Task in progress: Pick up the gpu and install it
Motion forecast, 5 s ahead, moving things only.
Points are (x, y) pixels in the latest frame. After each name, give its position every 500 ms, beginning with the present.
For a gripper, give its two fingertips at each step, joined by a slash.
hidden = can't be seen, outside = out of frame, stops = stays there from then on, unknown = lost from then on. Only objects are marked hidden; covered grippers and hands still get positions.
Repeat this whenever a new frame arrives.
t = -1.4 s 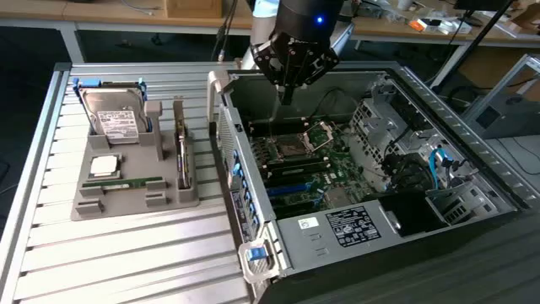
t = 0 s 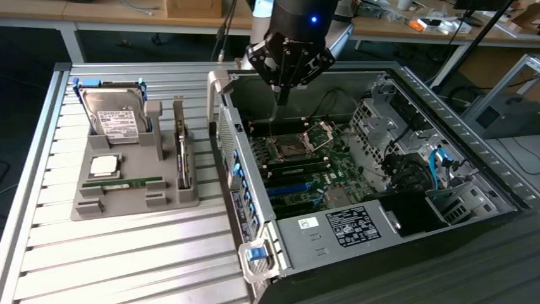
black two-finger gripper: (279, 104)/(284, 104) (278, 104)/(283, 104) (276, 104)/(281, 104) (275, 105)/(280, 105) (273, 105)/(278, 105) (272, 105)/(277, 105) (271, 105)/(276, 105) (269, 105)/(274, 105) stops

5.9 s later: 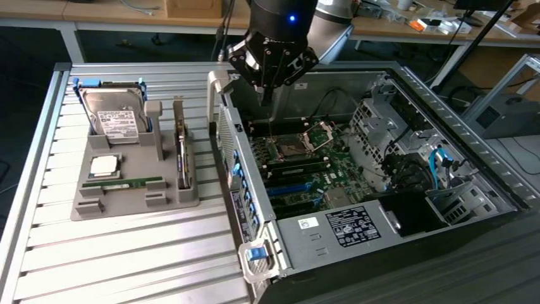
black two-finger gripper: (262, 106)/(267, 106) (261, 106)/(266, 106) (259, 106)/(264, 106) (257, 106)/(262, 106) (256, 106)/(261, 106) (254, 106)/(259, 106) (252, 106)/(257, 106) (250, 106)/(256, 106) (249, 106)/(254, 106) stops

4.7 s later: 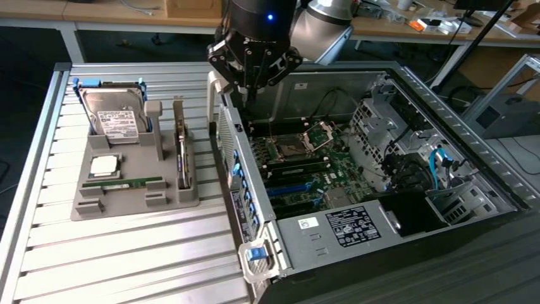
black two-finger gripper: (246, 106)/(251, 106) (245, 106)/(250, 106) (244, 106)/(249, 106) (242, 106)/(247, 106) (241, 106)/(246, 106) (239, 107)/(244, 107) (238, 107)/(243, 107) (236, 107)/(241, 107) (235, 107)/(240, 107) stops

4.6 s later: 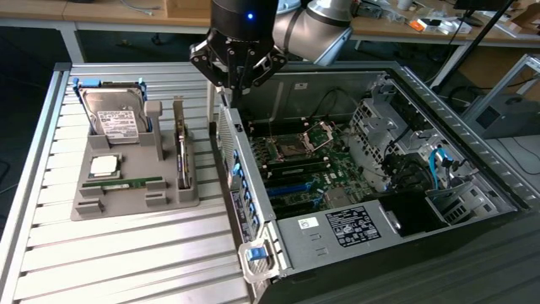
black two-finger gripper: (233, 107)/(238, 107) (231, 107)/(236, 107) (229, 107)/(234, 107) (228, 107)/(233, 107) (226, 107)/(231, 107) (224, 108)/(230, 108) (223, 108)/(228, 108) (221, 108)/(226, 108) (220, 108)/(225, 108) stops

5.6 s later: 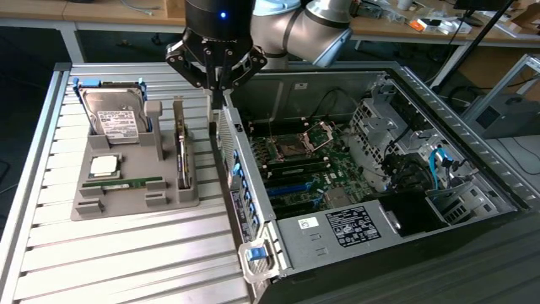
black two-finger gripper: (214, 108)/(219, 108) (213, 109)/(219, 109) (212, 109)/(217, 109) (211, 109)/(216, 109) (210, 109)/(215, 109) (208, 109)/(214, 109) (207, 109)/(213, 109) (205, 109)/(211, 109) (203, 109)/(209, 109) (200, 109)/(206, 109) (197, 109)/(202, 109)

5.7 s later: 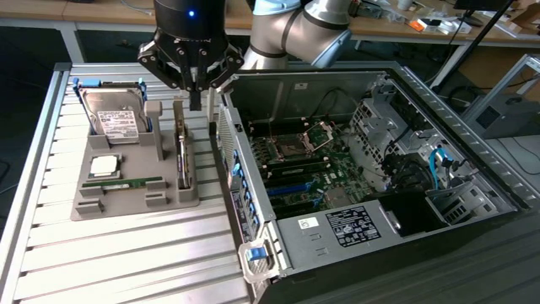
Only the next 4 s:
black two-finger gripper: (192, 110)/(198, 110) (190, 110)/(195, 110) (188, 111)/(194, 110) (186, 111)/(192, 111) (183, 111)/(189, 111) (181, 111)/(187, 111) (180, 111)/(185, 111) (177, 111)/(183, 111) (175, 111)/(181, 111)

